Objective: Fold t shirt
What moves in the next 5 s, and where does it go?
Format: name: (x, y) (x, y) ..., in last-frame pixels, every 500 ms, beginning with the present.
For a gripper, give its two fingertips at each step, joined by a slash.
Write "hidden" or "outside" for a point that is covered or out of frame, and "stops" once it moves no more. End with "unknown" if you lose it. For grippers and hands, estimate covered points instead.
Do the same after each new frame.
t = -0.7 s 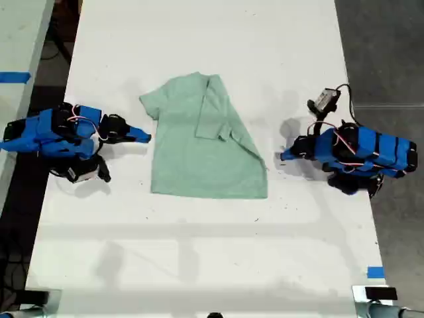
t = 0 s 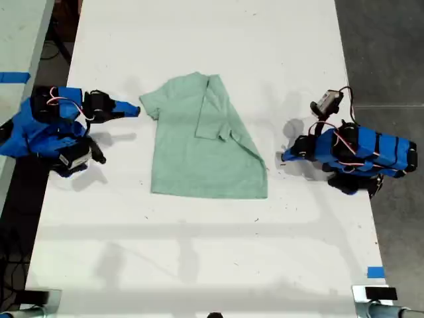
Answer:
robot's left gripper: (144, 118)/(144, 118) (139, 95)/(150, 94) (148, 94)/(151, 94) (165, 88)/(166, 87) (203, 109)/(210, 108) (161, 98)/(161, 98) (151, 135)/(151, 135) stops

